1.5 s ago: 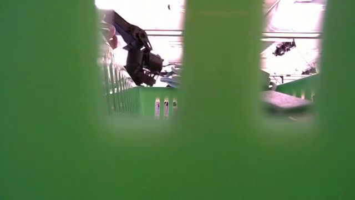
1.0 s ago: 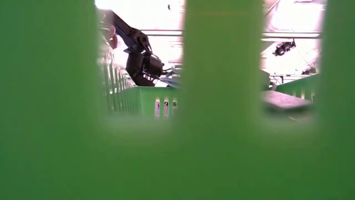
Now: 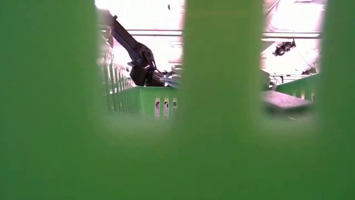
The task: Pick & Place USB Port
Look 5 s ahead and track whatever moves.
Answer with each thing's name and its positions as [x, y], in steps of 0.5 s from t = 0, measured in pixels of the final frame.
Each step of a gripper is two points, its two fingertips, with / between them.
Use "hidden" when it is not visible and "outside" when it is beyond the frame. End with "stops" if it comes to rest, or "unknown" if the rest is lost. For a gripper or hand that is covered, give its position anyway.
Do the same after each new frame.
left gripper: [155, 115]/[144, 115] [156, 116]/[145, 116] [157, 118]/[146, 118] [157, 119]/[147, 119] [156, 119]/[148, 119] [155, 120]/[149, 120] [154, 120]/[150, 120] [153, 120]/[151, 120] [151, 114]/[149, 114] [143, 94]/[140, 94] [138, 63]/[135, 63]
right gripper: outside outside outside [256, 12]/[268, 10] [256, 12]/[269, 10] [256, 12]/[269, 10] [256, 12]/[269, 9] [257, 12]/[270, 9] [259, 12]/[272, 10] [266, 13]/[279, 11] [277, 14]/[292, 11]

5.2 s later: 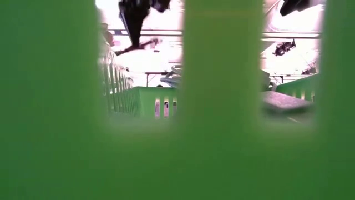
left gripper: [138, 47]/[134, 47] outside outside outside outside outside outside outside outside [176, 17]/[153, 25] [150, 33]/[125, 42]

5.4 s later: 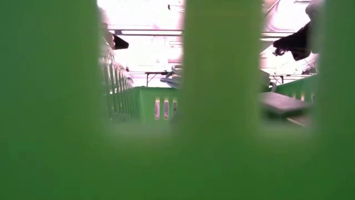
left gripper: [129, 45]/[103, 55] [124, 49]/[97, 61] [123, 51]/[95, 62] [125, 39]/[97, 52] outside outside outside outside outside outside outside
right gripper: [273, 44]/[296, 60] [275, 54]/[295, 70] [282, 33]/[300, 57] [282, 42]/[300, 62] stops

